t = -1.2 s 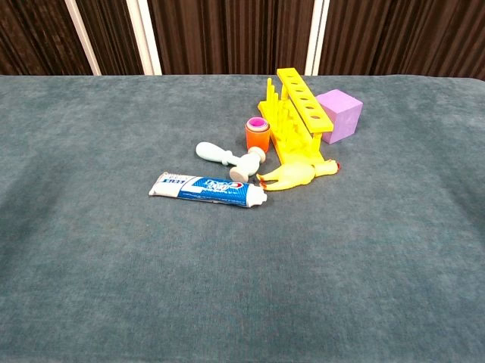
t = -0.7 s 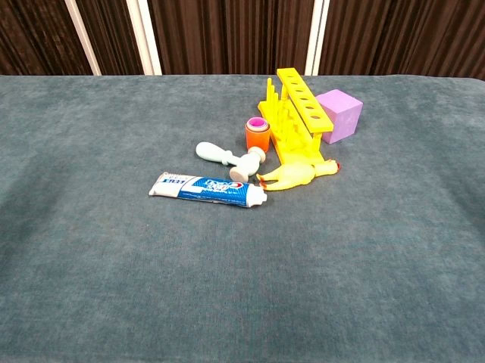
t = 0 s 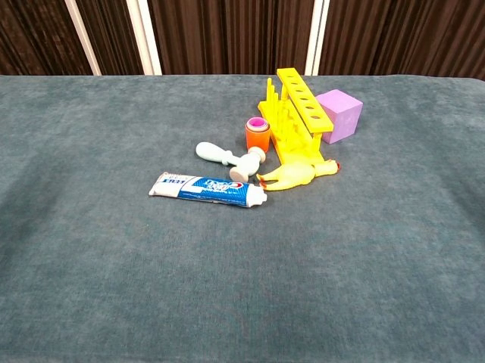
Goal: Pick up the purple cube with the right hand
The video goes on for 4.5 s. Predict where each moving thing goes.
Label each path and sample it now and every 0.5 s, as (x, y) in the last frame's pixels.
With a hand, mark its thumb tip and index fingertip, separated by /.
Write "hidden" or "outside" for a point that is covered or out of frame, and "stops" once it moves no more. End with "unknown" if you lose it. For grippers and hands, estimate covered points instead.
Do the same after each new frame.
purple cube: (338, 116) (338, 116) (338, 116) (338, 116) (338, 116) (338, 116) (338, 116) (340, 108) (367, 82) (405, 62)
right robot hand: outside outside (465, 112)/(427, 26) (424, 110)/(386, 32) (365, 111)/(327, 45) (349, 126)/(307, 71) (340, 128)/(302, 77) (340, 121)/(308, 79) (373, 96)/(346, 59) (415, 76)/(386, 32)

